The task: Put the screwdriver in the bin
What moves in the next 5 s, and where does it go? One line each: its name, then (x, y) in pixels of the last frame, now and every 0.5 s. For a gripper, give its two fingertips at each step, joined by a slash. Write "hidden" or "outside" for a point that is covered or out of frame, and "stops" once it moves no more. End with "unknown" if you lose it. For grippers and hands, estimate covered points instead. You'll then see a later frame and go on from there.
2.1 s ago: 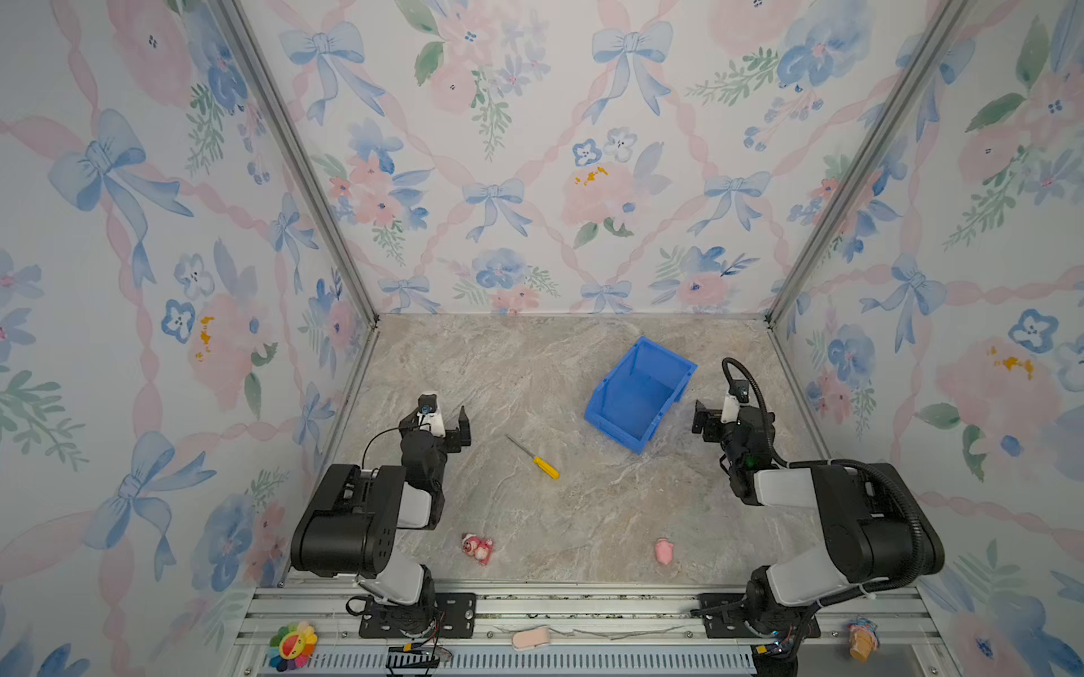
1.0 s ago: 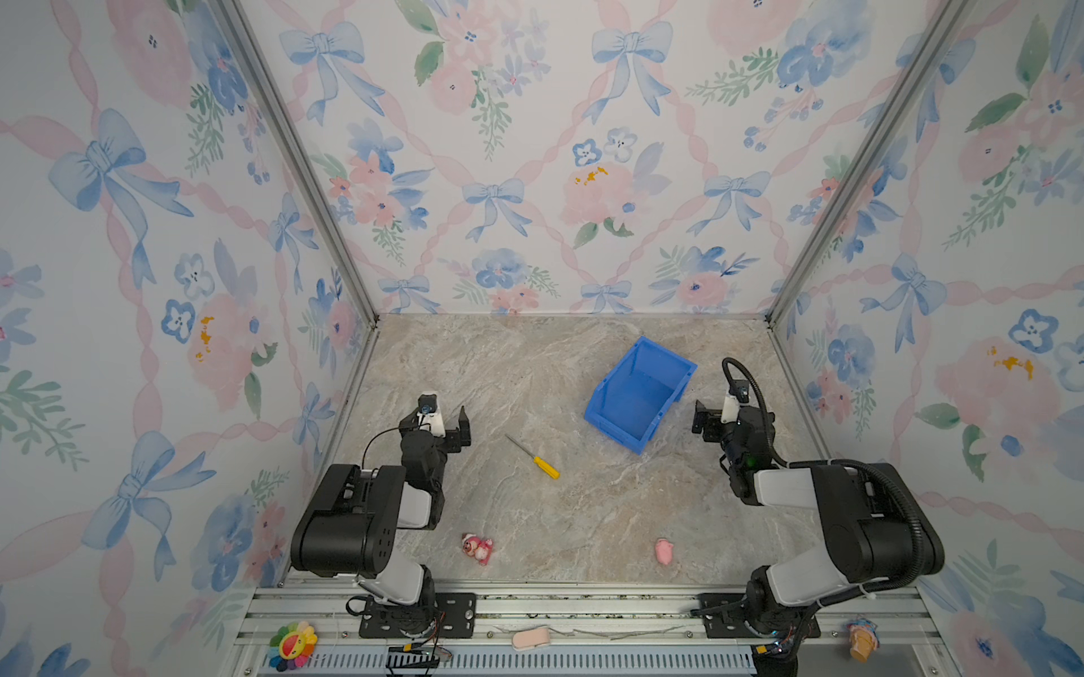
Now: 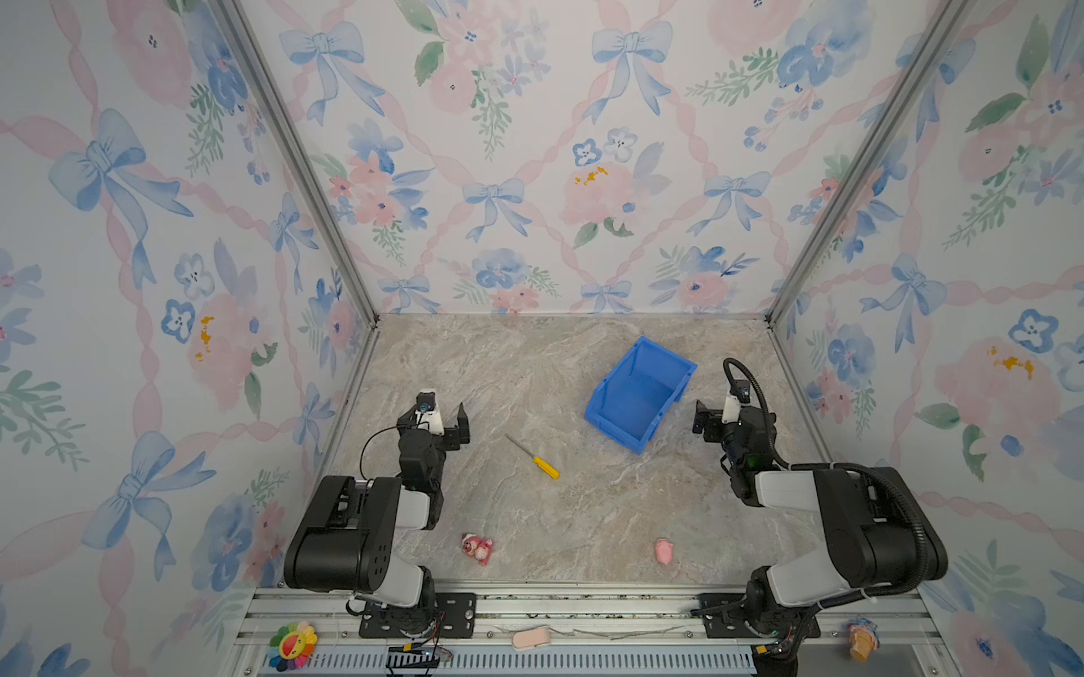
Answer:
robot's left gripper: (419, 407)/(462, 406) (409, 408)/(453, 404) (415, 398)/(458, 392) (432, 413)/(474, 402) (478, 447)/(519, 434) (511, 468)/(546, 456) (526, 464)/(553, 456) (530, 470)/(552, 465) (533, 475)/(545, 472) (535, 473)/(540, 472) (548, 445)/(553, 444)
robot's right gripper: (698, 402)/(740, 404) (703, 402)/(746, 404) (684, 404)/(732, 399) (683, 422)/(732, 415) (672, 428)/(718, 425) (664, 437)/(709, 429) (668, 436)/(712, 426) (681, 441)/(726, 432) stops

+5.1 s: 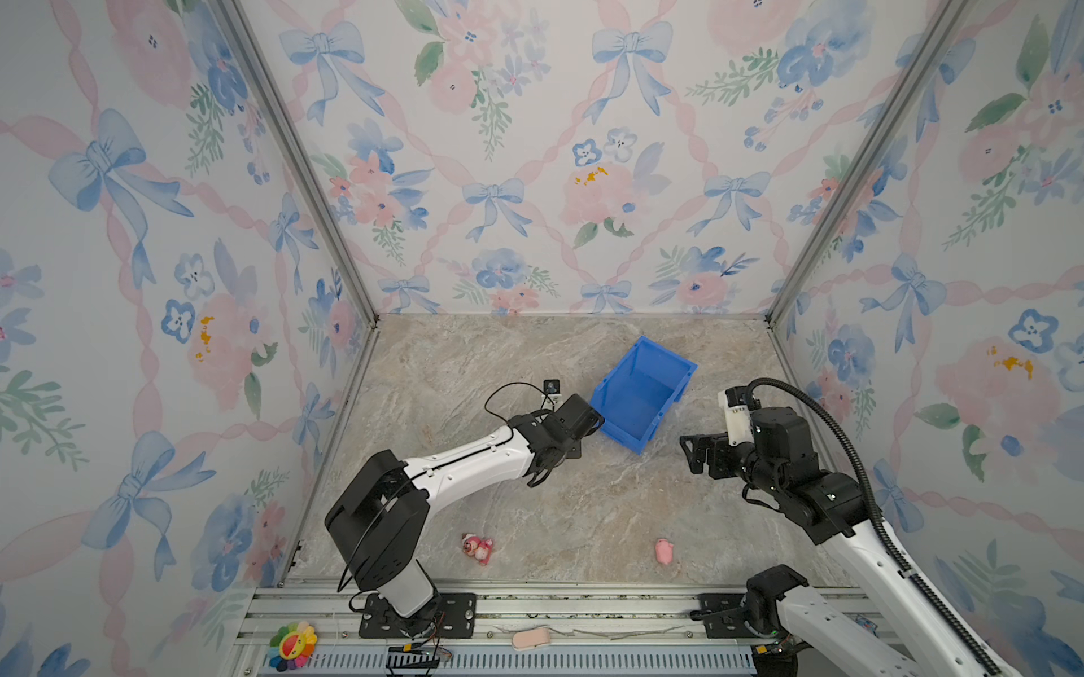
robot's left gripper: (553, 436)/(559, 436) (593, 399)/(599, 400) (631, 393)/(636, 396) (635, 400)/(640, 403) (629, 407)/(633, 409) (624, 412)/(629, 414) (624, 412)/(628, 414) (623, 408)/(632, 413) (609, 393)/(627, 401) (512, 396)/(550, 403) (445, 403)/(486, 402)
robot's right gripper: (681, 440)/(724, 435) (681, 440)/(722, 437) (683, 442)/(724, 440) (692, 438)/(735, 439) (693, 437)/(736, 438) (697, 435)/(741, 438) (701, 431)/(746, 433) (705, 428)/(751, 432) (716, 425)/(761, 433) (725, 423)/(769, 438) (719, 435)/(763, 444)

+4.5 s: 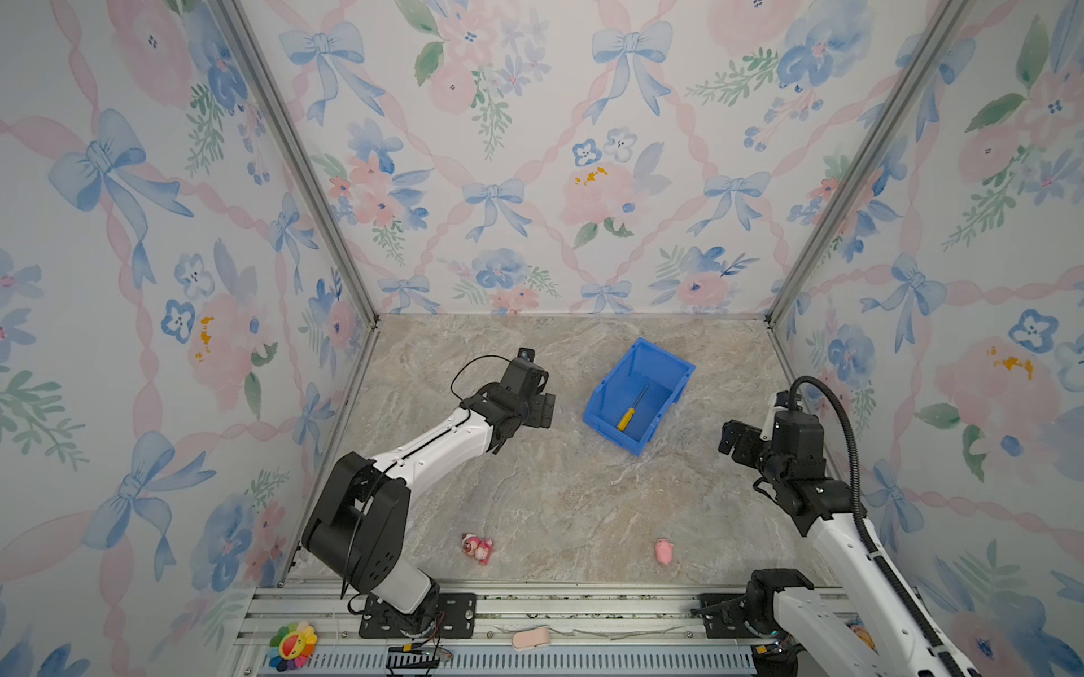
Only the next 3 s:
robot's left gripper: (506, 397)/(547, 404) (445, 404)/(486, 404) (429, 426)/(469, 427) (432, 408)/(472, 410) stops
robot's right gripper: (726, 425)/(770, 440) (718, 435)/(762, 443) (712, 423)/(754, 430) (714, 408)/(755, 416) (702, 401)/(743, 405) (693, 405)/(732, 405) (695, 407)/(735, 408)

